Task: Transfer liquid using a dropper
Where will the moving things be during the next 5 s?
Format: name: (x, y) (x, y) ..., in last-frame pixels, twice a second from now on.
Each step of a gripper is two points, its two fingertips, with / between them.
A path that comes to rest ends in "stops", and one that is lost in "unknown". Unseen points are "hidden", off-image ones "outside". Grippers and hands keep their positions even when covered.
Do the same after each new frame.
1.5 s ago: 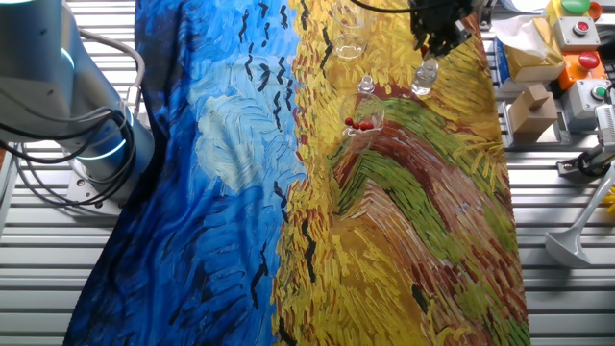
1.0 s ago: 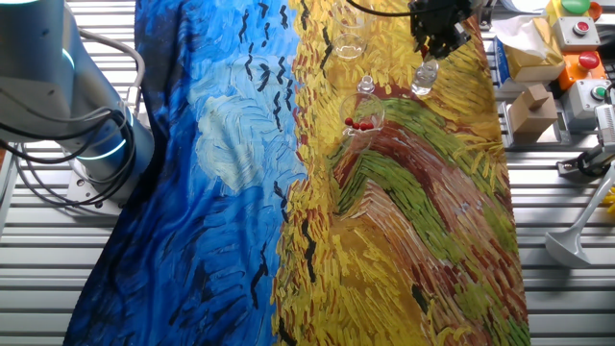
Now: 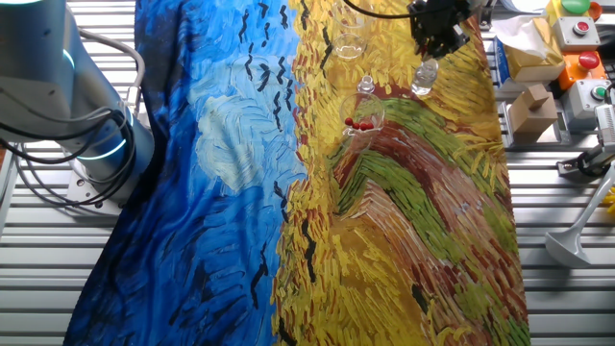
glass dropper with red bulb: (424, 62) (424, 62) (424, 61) (424, 60) (423, 56) (423, 52) (423, 50) (421, 46) (417, 42) (413, 38) (408, 38)
gripper: (417, 55)/(424, 62) (420, 57)/(422, 59) (421, 55)/(423, 57) (421, 53)/(423, 56) (420, 47)/(422, 50) (418, 42)/(421, 45) (418, 40)/(420, 43) (415, 36)/(418, 38) (414, 33)/(416, 36) (409, 26)/(411, 29) (397, 30)/(399, 32)

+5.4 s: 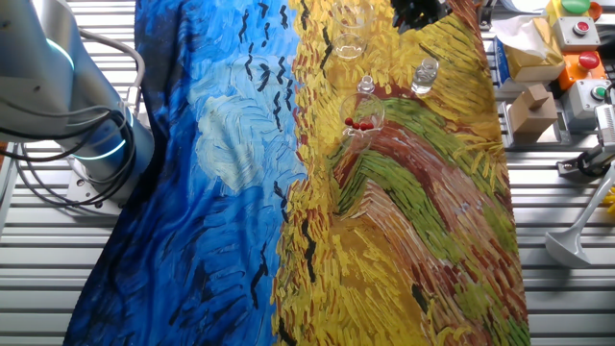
glass dropper with red bulb: (402, 40) (400, 40) (401, 40) (399, 36) (398, 35) (398, 35) (396, 28) (392, 17) (389, 8) (386, 5) hidden
gripper: (397, 29)/(399, 32) (396, 30)/(398, 32) (396, 28)/(398, 31) (394, 24)/(396, 27) (394, 24)/(396, 27) (394, 25)/(396, 27) (387, 7)/(389, 9) outside outside outside outside

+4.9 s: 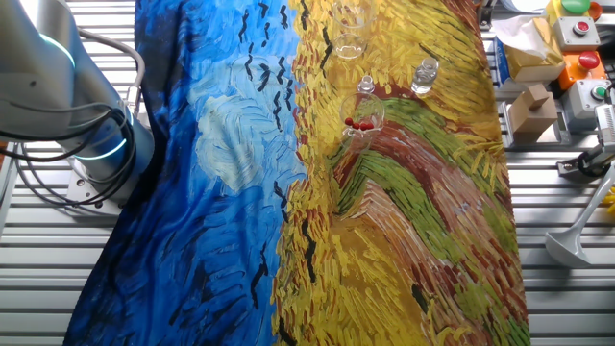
glass dropper with red bulb: hidden hidden hidden hidden hidden hidden (359, 4) (357, 4) (354, 6) (351, 8) (349, 11)
gripper: outside outside outside outside outside outside outside outside outside outside/(346, 2) (344, 1)/(346, 4)

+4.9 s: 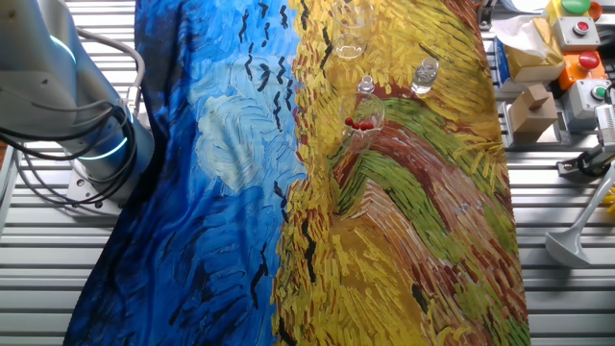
glass dropper with red bulb: (349, 11) (348, 13) (348, 16) (348, 19) (348, 21) (347, 21) (348, 22) stops
gripper: (344, 1)/(346, 3) (344, 2)/(346, 4) (344, 4)/(346, 6) (345, 9)/(347, 11) (345, 12)/(347, 14) (345, 12)/(347, 14) (347, 15)/(349, 17) stops

